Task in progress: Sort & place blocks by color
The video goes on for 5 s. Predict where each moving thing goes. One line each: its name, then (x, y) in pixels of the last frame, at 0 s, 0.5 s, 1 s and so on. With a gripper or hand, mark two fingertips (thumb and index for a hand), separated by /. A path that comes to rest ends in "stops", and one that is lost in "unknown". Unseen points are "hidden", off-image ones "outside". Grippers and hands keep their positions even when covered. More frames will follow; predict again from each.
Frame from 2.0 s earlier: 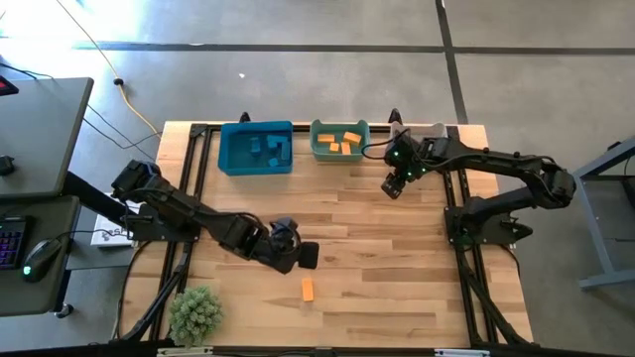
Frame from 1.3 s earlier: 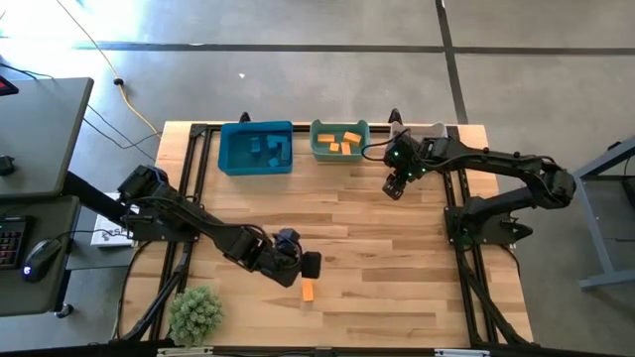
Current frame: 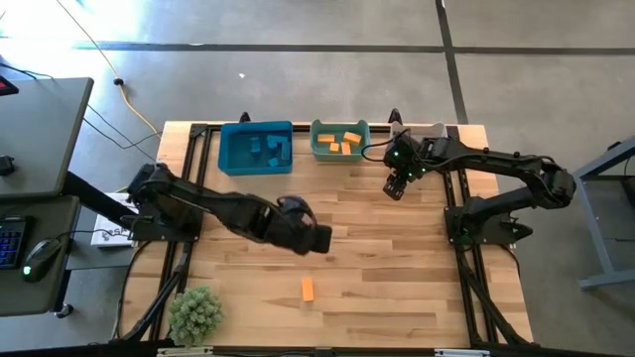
robot's left gripper: (311, 234)/(321, 235) (311, 257)/(321, 259) (305, 276)/(315, 277) (305, 287)/(314, 288) (303, 289)/(316, 290) (301, 288)/(315, 289) (303, 289)/(310, 291) (315, 276)/(321, 280) (328, 238)/(332, 243) (333, 187)/(337, 192) (335, 143)/(340, 146)
robot's right gripper: (388, 183)/(394, 174) (388, 183)/(394, 174) (388, 183)/(394, 174) (388, 183)/(394, 174) (388, 182)/(393, 173) (388, 182)/(393, 173) (387, 182)/(393, 173) (387, 182)/(393, 174) (387, 179)/(395, 172) (388, 174)/(397, 168) (372, 158)/(381, 153)

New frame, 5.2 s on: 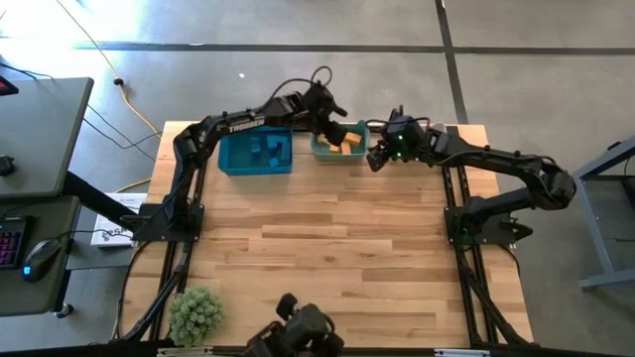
robot's left gripper: (335, 130)/(340, 134) (328, 118)/(336, 122) (328, 113)/(336, 119) (321, 135)/(326, 146) (285, 172)/(287, 183) (260, 187)/(261, 199) (250, 186)/(251, 197) stops
robot's right gripper: (368, 149)/(377, 143) (373, 128)/(382, 122) (378, 117)/(388, 111) (362, 132)/(369, 126) (343, 151)/(350, 145) (338, 169)/(344, 163) (338, 170)/(343, 165) (343, 166)/(347, 159) (388, 155)/(393, 146) (397, 171)/(401, 162) (407, 179)/(409, 170)

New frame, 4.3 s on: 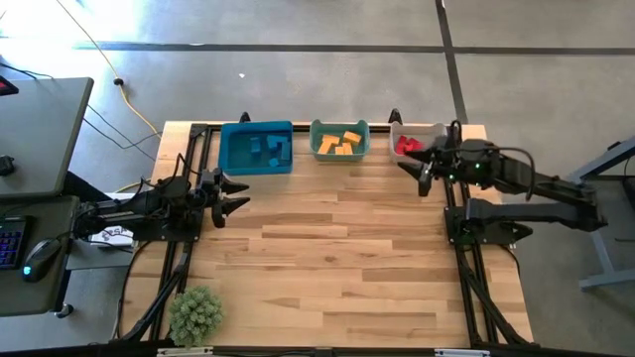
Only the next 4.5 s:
human hand: outside outside outside outside outside outside (0, 292)/(11, 284) (5, 285)/(18, 274) (12, 273)/(30, 259) (20, 262)/(42, 244)
robot's right gripper: (398, 162)/(403, 152) (403, 177)/(406, 168) (401, 187)/(402, 179) stops

